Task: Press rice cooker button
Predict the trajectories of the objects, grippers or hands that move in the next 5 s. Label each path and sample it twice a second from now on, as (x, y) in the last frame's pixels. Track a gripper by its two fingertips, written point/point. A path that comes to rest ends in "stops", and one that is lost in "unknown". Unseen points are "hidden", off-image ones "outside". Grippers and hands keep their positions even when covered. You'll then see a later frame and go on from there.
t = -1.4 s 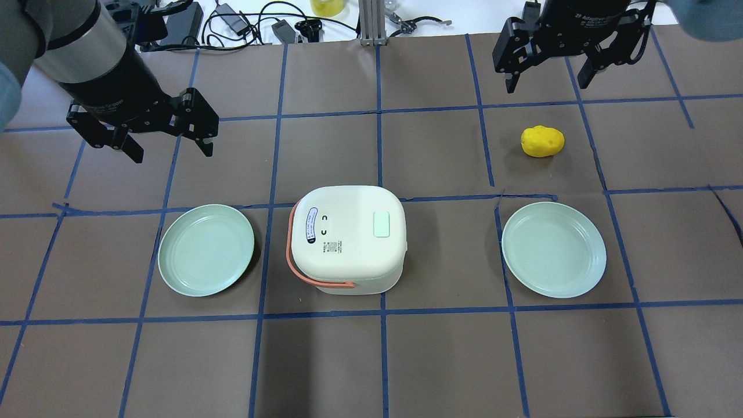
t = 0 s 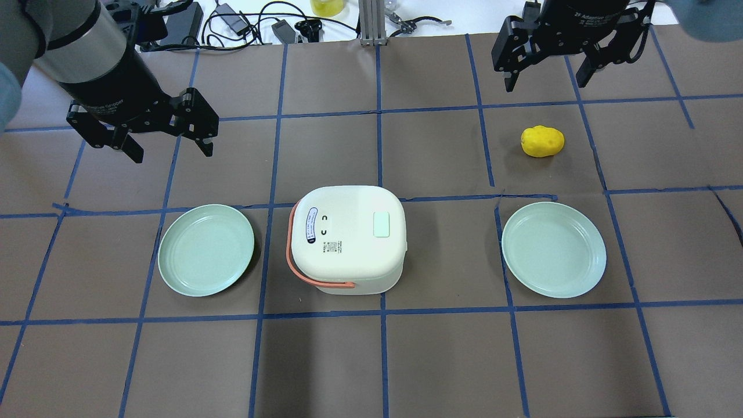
white rice cooker lid: (348, 233) (348, 233) (348, 233) (348, 233) (348, 233) (348, 233) (348, 233) (348, 233) (350, 231) (342, 225) (306, 216)
robot's right gripper: (511, 85)/(578, 82) (512, 86)/(568, 83) (509, 96)/(516, 96) (446, 148)/(447, 148) (392, 198)/(392, 198) (386, 224)/(386, 224) (386, 228)/(386, 228) (385, 227)/(385, 227) (386, 227)/(386, 227) (405, 183)/(413, 183) (449, 115)/(504, 113)

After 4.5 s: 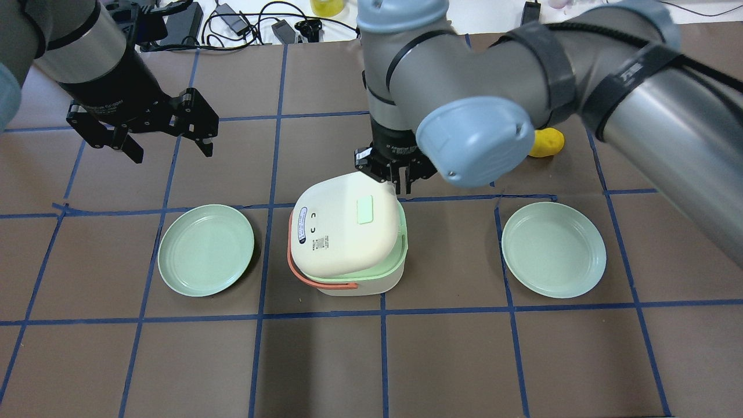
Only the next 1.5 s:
white rice cooker lid: (345, 225) (309, 216) (284, 210) (284, 210)
robot's right gripper: (403, 188)/(408, 187) (445, 119)/(498, 116) (487, 86)/(551, 86) (493, 82)/(558, 81)

